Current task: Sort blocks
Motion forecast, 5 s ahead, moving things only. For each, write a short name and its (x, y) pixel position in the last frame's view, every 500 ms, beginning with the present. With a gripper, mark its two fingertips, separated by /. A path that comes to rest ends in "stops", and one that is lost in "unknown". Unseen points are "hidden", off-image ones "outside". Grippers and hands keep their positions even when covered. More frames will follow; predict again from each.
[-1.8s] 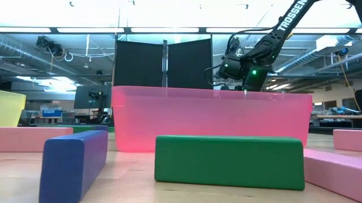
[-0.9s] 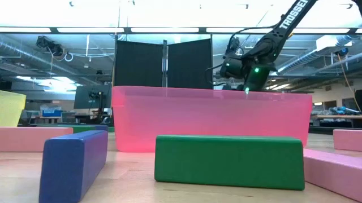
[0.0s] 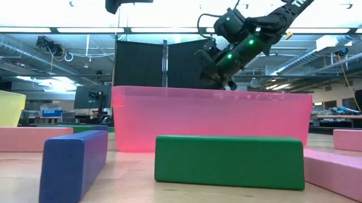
blue block: (93, 133) (93, 133) (93, 133) (93, 133) (93, 133) (93, 133) (93, 133) (93, 133) (93, 133) (94, 112) (57, 67)
robot's left gripper: (153, 0)/outside (150, 7)/outside (139, 28)/(147, 13) (127, 60)/(134, 47) (112, 88)/(115, 80) (99, 90)/(95, 83) (91, 114)/(84, 114) (94, 119)/(87, 120) (81, 140)/(74, 143) (81, 140)/(79, 141) (88, 62)/(85, 58)
robot's right gripper: (191, 91)/(197, 94) (196, 48)/(203, 57) (243, 18)/(244, 34) outside/(257, 17) (258, 1)/(253, 22) stops

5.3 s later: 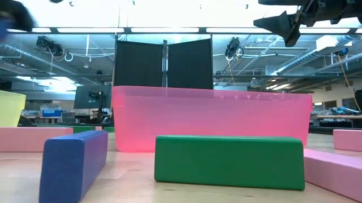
pink block: (357, 141) (357, 141) (357, 141) (357, 141) (357, 141) (358, 141) (350, 113) (306, 76) (227, 91) hidden hidden
robot's left gripper: outside outside (32, 8)/outside (109, 13)/(113, 3) (114, 20)/(120, 13) (115, 19)/(121, 12) (115, 19)/(121, 11) (118, 16)/(125, 8) (121, 13)/(129, 4) (123, 21)/(132, 12) (119, 64)/(129, 65)
robot's right gripper: (257, 3)/(253, 23) (257, 2)/(253, 23) (258, 24)/(254, 43) (328, 67)/(319, 82) outside outside outside (278, 26)/(278, 31) (220, 65)/(222, 70) (230, 32)/(234, 45) (265, 8)/(267, 21)

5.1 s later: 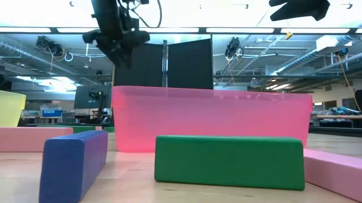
green block: (114, 130) (114, 130) (114, 130) (114, 130) (115, 130) (116, 130) hidden (178, 89) hidden hidden hidden
robot's left gripper: (120, 67)/(129, 69) (113, 97)/(122, 99) (114, 117)/(123, 119) (110, 123)/(123, 126) (107, 132)/(120, 134) (118, 127)/(123, 128) (169, 90)/(173, 86) (173, 94)/(186, 84) (180, 72)/(194, 56) (182, 52)/(196, 30) (180, 14)/outside
robot's right gripper: (270, 7)/(271, 20) (285, 13)/(284, 28) (292, 11)/(289, 27) (296, 8)/(292, 25) (294, 8)/(291, 24) (293, 6)/(290, 23) (285, 8)/(285, 23) (283, 2)/(282, 20) outside outside outside

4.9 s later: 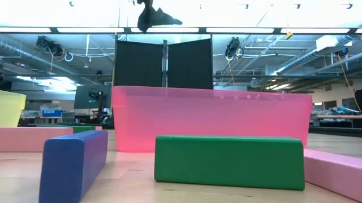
robot's left gripper: (182, 22)/outside outside outside outside outside outside outside outside outside (114, 53)/(120, 28) (97, 98)/(82, 96)
robot's right gripper: outside outside outside outside outside outside outside outside outside/(25, 5) outside/(185, 8) outside/(245, 0)

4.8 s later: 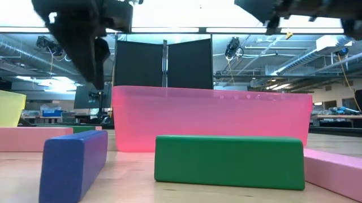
translucent pink bin: (212, 120) (212, 120) (212, 120) (212, 120) (212, 120) (218, 120) (228, 120) stops
green block: (67, 134) (67, 134) (67, 134) (69, 132) (77, 124) (109, 102) (157, 83) (166, 94) hidden hidden hidden
robot's left gripper: (101, 89)/(92, 81) (89, 108)/(70, 107) (78, 131)/(62, 132) (72, 143)/(60, 145) (66, 145)/(63, 145) (116, 98)/(115, 98) (161, 83)/(162, 83) (168, 96)/(175, 96) (172, 58)/(184, 50) (159, 12)/outside outside
robot's right gripper: outside/(232, 2) outside outside outside/(253, 3) outside/(254, 3) outside/(255, 2) outside outside outside outside outside

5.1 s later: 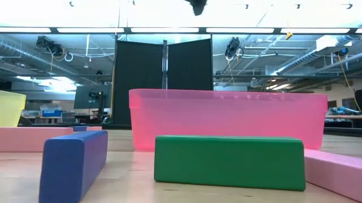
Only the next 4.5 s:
translucent pink bin: (228, 120) (228, 120) (228, 120) (230, 120) (230, 120) (233, 120) (235, 120) stops
pink block: (31, 139) (31, 139) (31, 139) (31, 139) (31, 139) (31, 139) (31, 139) (27, 116) (108, 62) (204, 75)
robot's right gripper: outside (18, 49)/(50, 60) (10, 122)/(44, 118) (27, 132)/(54, 127) (30, 134)/(54, 129) (30, 133)/(53, 129) (40, 150)/(61, 142) (32, 130)/(40, 127) (112, 40)/(115, 40) (215, 73)/(217, 73)

